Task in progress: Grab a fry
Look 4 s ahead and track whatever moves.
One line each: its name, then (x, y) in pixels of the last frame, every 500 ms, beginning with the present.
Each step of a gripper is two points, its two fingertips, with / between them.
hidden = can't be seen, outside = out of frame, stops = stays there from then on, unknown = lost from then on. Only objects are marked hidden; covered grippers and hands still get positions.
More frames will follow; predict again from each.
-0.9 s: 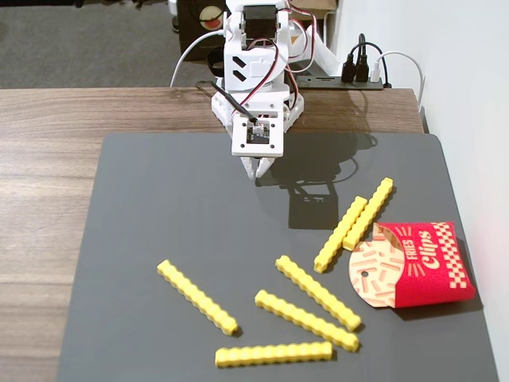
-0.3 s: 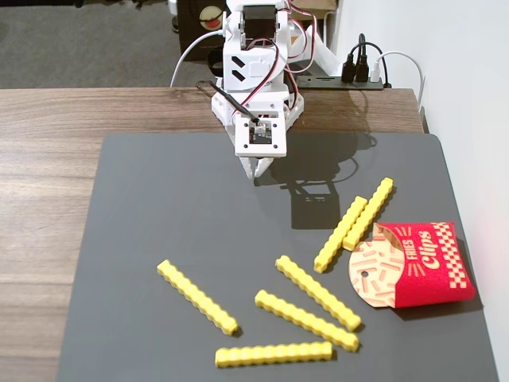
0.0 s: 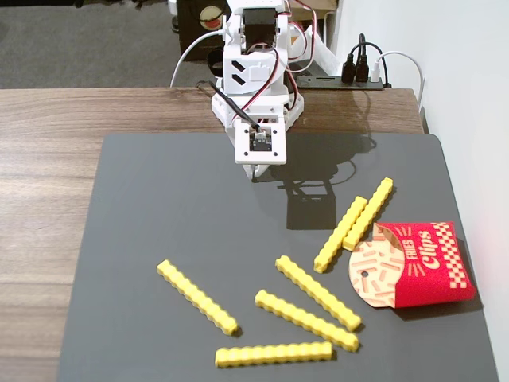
yellow crinkle fry: (318, 293) (318, 293) (318, 293) (318, 293) (318, 293) (318, 293) (314, 292) (304, 259) (263, 212)
gripper: (252, 174)/(252, 174) (252, 165)/(252, 165) (252, 182)/(253, 182) (257, 225)/(273, 221) (263, 267)/(288, 256) (276, 282)/(296, 273) (278, 283)/(284, 280) (284, 245)/(291, 243) (246, 190)/(254, 190)

